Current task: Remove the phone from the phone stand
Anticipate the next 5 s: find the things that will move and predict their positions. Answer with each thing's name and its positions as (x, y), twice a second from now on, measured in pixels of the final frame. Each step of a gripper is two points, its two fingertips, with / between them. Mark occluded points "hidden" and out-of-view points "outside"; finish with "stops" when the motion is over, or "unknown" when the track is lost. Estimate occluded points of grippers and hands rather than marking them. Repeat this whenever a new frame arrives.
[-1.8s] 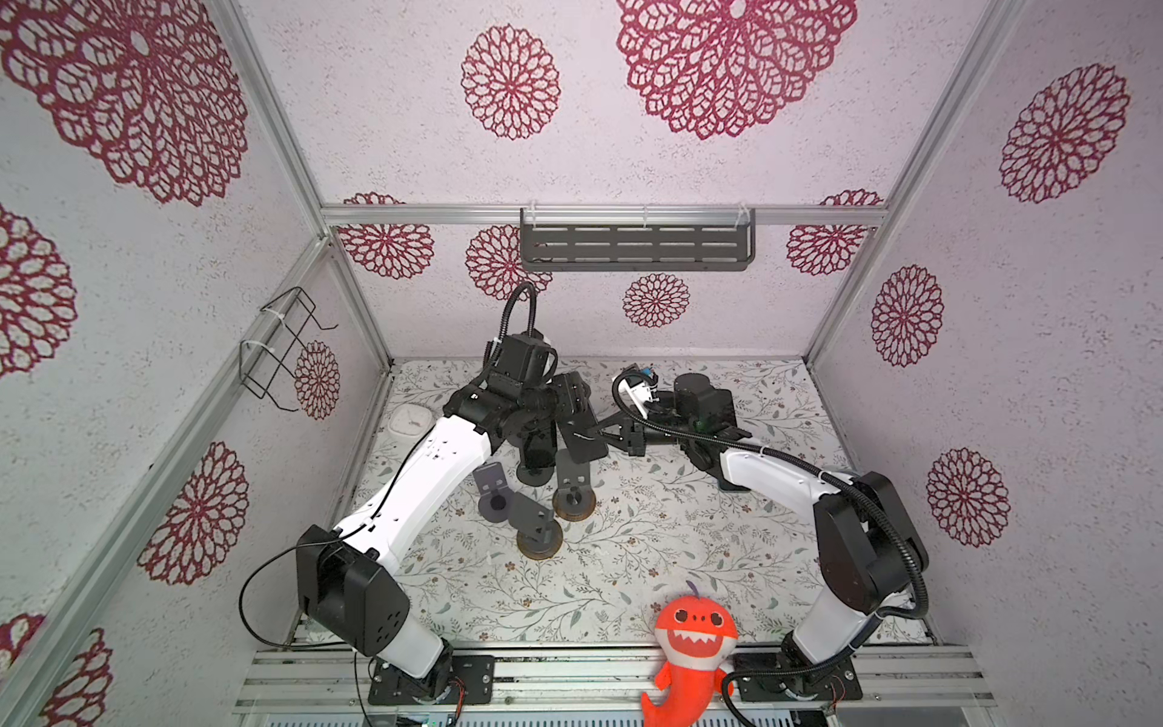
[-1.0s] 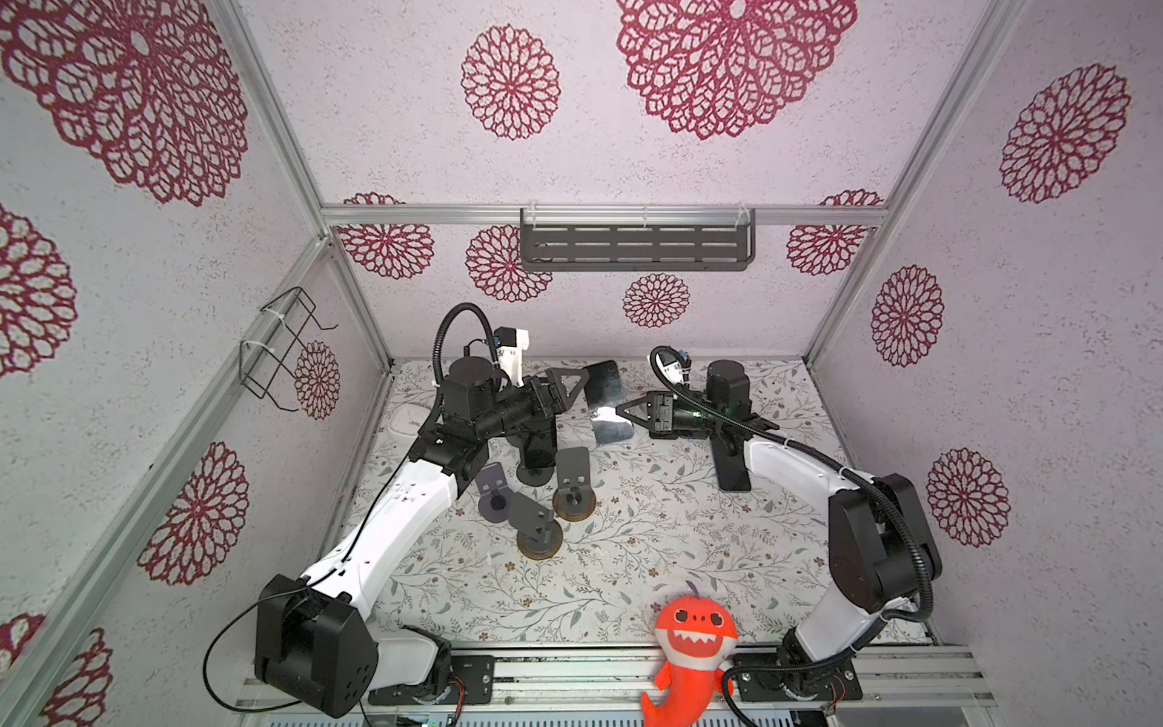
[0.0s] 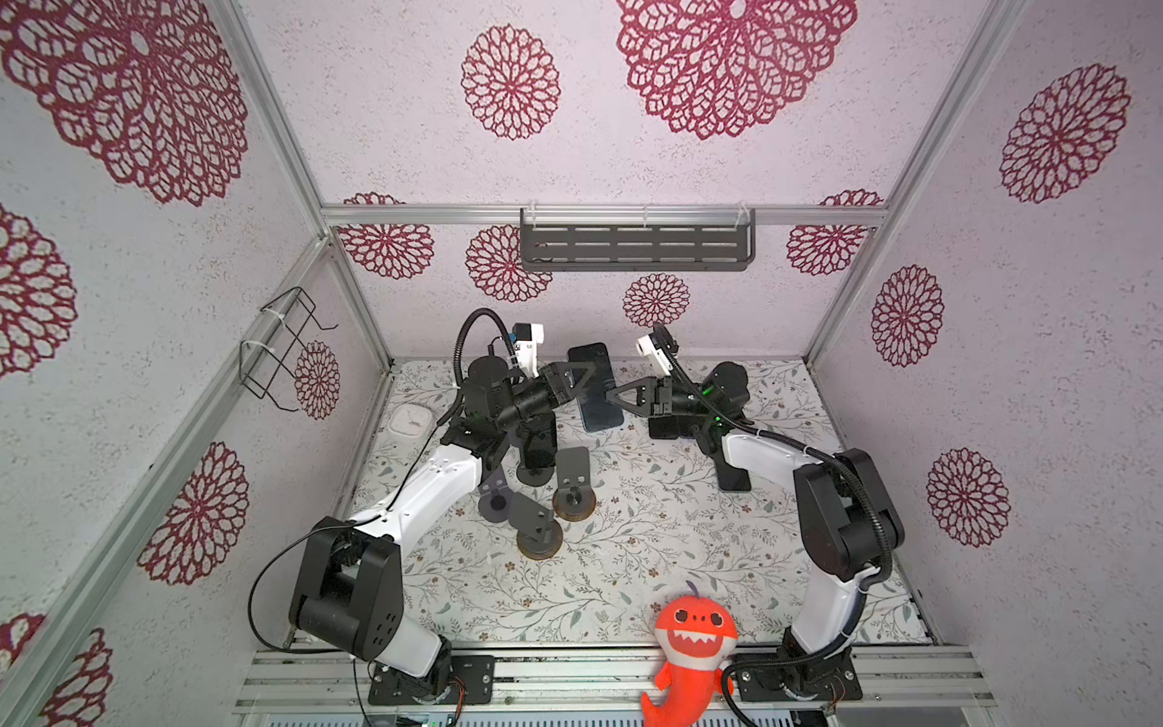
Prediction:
black phone with blue edge: (594, 385) (594, 394) (594, 402) (593, 405) (592, 405) (593, 406) (612, 415) (691, 456) (701, 474) stops
robot's left gripper: (593, 369)/(596, 368) (592, 374)/(595, 373) (587, 385)/(590, 383) (592, 388)/(595, 386) (593, 387)/(597, 386) (593, 387)/(596, 386) (576, 386)/(612, 375) (541, 389)/(584, 379) (513, 401)/(560, 392) (501, 409)/(549, 399) (499, 412)/(547, 402)
robot's right gripper: (604, 396)/(604, 397) (617, 385)/(613, 394) (610, 407)/(640, 405) (590, 433)/(623, 423) (587, 429)/(617, 422) (584, 431)/(609, 426) (589, 432)/(615, 428) (674, 477)/(705, 479) (689, 497)/(721, 499) stops

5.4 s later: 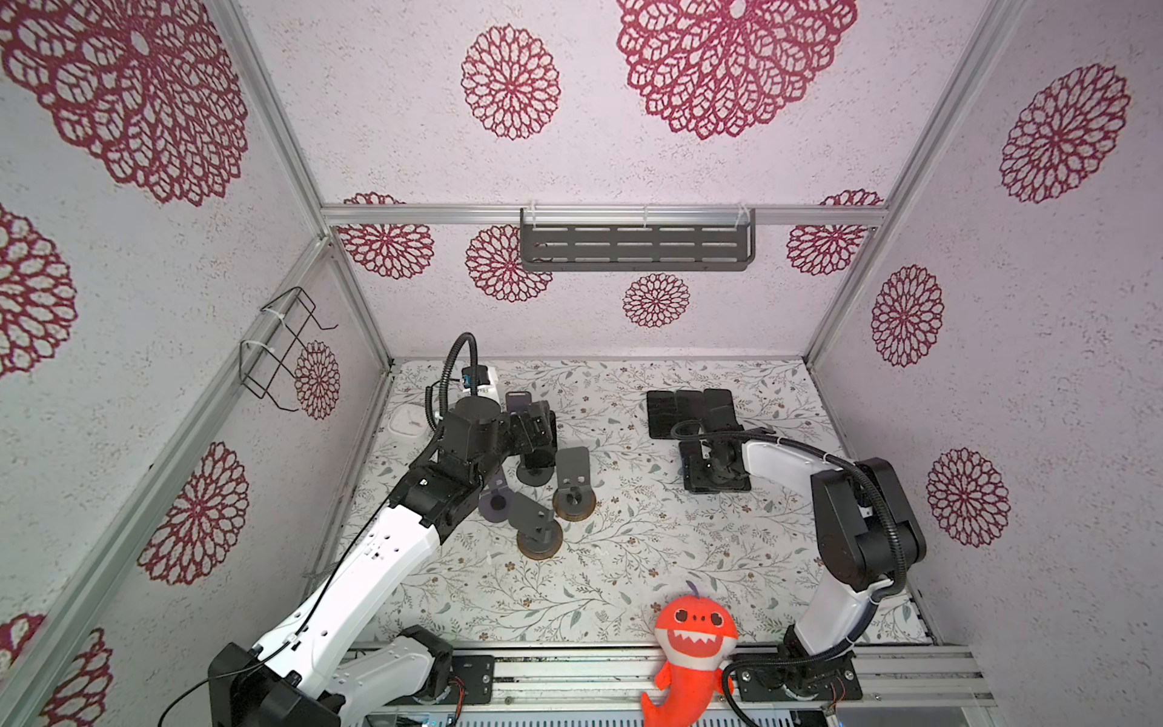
black phone: (538, 440) (538, 440) (538, 440) (538, 440) (538, 440) (538, 440) (537, 439) (541, 427) (559, 413) (575, 413) (576, 417)
robot's left gripper: (499, 415)/(546, 405) (498, 415)/(546, 405) (499, 412)/(549, 404) (515, 405)/(563, 399) (511, 417)/(558, 412) (518, 424)/(556, 420) (519, 424)/(553, 421) (516, 414)/(552, 411) (536, 394)/(573, 392) (552, 398)/(587, 395) (557, 395)/(591, 391)
robot's right gripper: (686, 482)/(719, 484) (685, 482)/(720, 483) (681, 464)/(722, 467) (679, 457)/(720, 461) (679, 462)/(720, 466) (677, 461)/(718, 465) (677, 461)/(717, 466) (664, 446)/(700, 450) (619, 430)/(641, 421) (588, 421)/(599, 414) (586, 418)/(588, 416)

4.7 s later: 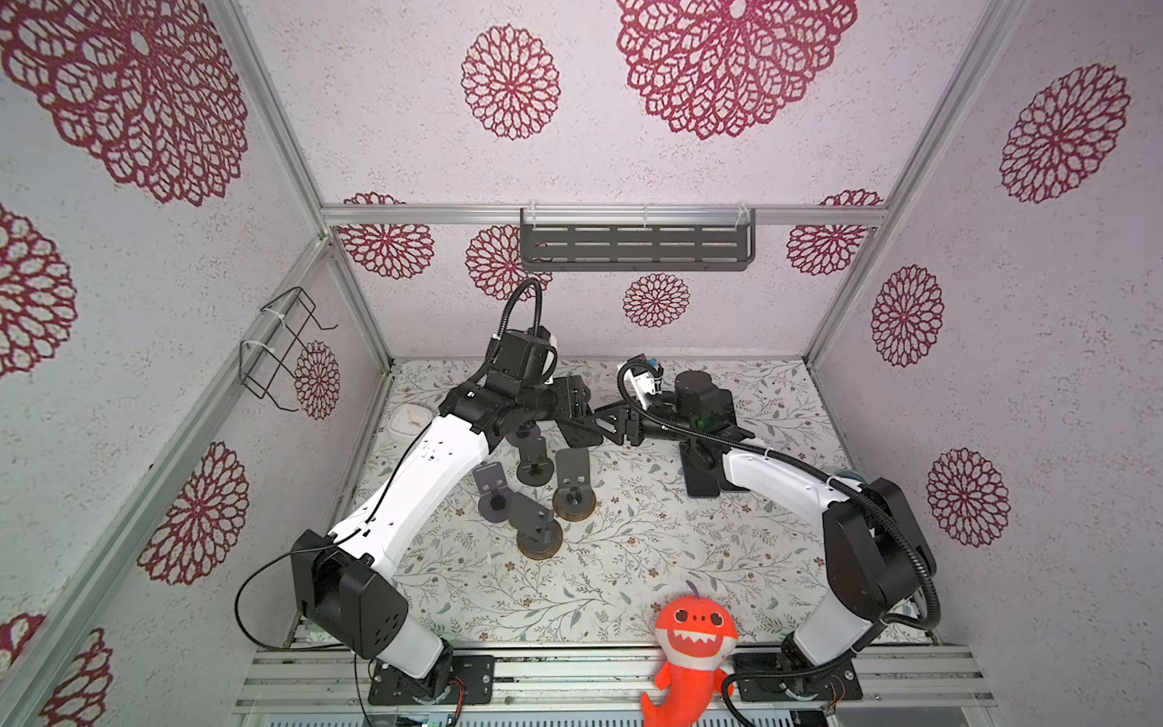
black phone: (578, 414) (575, 418) (586, 410) (593, 409) (593, 411) (595, 415) (589, 413) (589, 411) (589, 410) (592, 407) (645, 447)
robot's left gripper: (554, 398)/(589, 395) (557, 394)/(590, 389) (554, 398)/(592, 388) (567, 389)/(589, 383) (584, 386)/(598, 382) (595, 382)/(598, 381) (581, 384)/(585, 383) (584, 381)/(588, 379) (584, 381)/(588, 380) (568, 381)/(601, 371) (500, 374)/(539, 360)
robot's right gripper: (585, 420)/(595, 413) (583, 420)/(585, 418) (590, 417)/(591, 417) (610, 412)/(611, 412) (606, 412)/(606, 412) (601, 409)/(602, 411) (622, 398)/(640, 401) (579, 437)/(608, 427) (578, 436)/(601, 429) (582, 435)/(607, 431) (635, 469)/(666, 470)

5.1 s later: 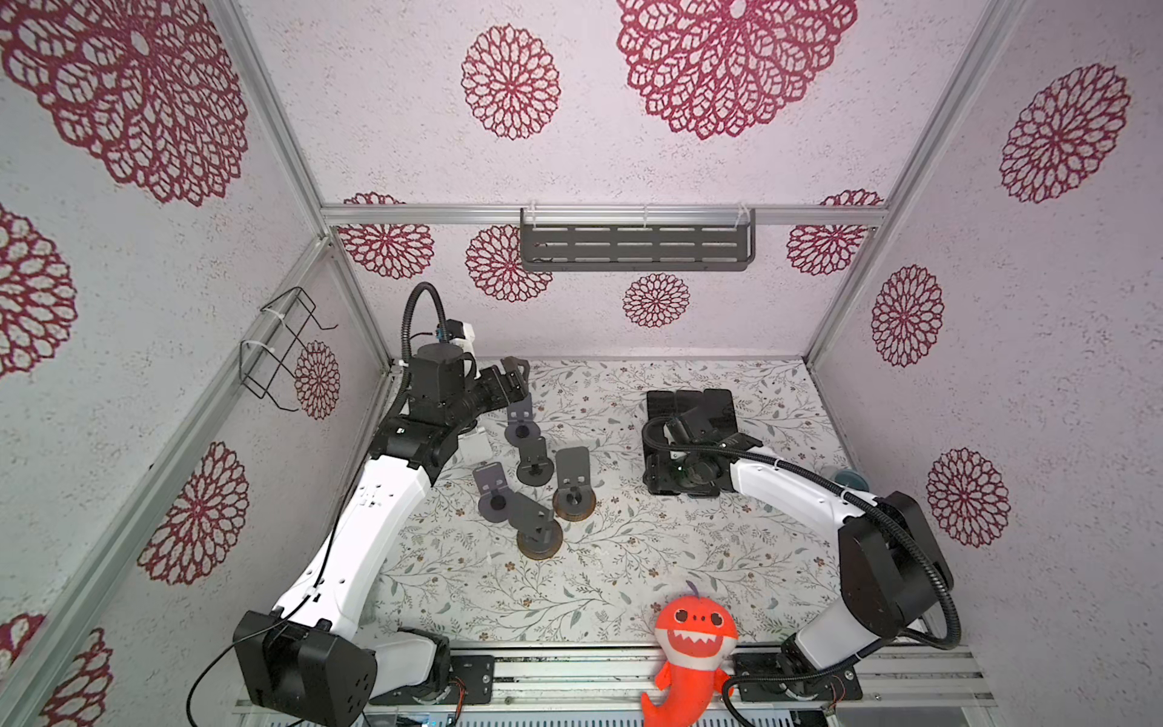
robot's left gripper: (486, 378)/(527, 365) (470, 398)/(512, 386) (458, 403)/(500, 392) (455, 405)/(496, 393) (451, 404)/(491, 391) (450, 403)/(490, 390) (443, 403)/(485, 389) (401, 446)/(449, 425) (380, 471)/(428, 450) (385, 457)/(432, 439) (394, 450)/(440, 435)
robot's right gripper: (645, 479)/(677, 482) (653, 486)/(685, 488) (654, 483)/(686, 484) (655, 485)/(687, 486) (655, 485)/(688, 487) (654, 485)/(689, 487) (654, 472)/(689, 474) (713, 424)/(759, 432) (746, 453)/(794, 460) (752, 456)/(800, 464) (755, 456)/(803, 465)

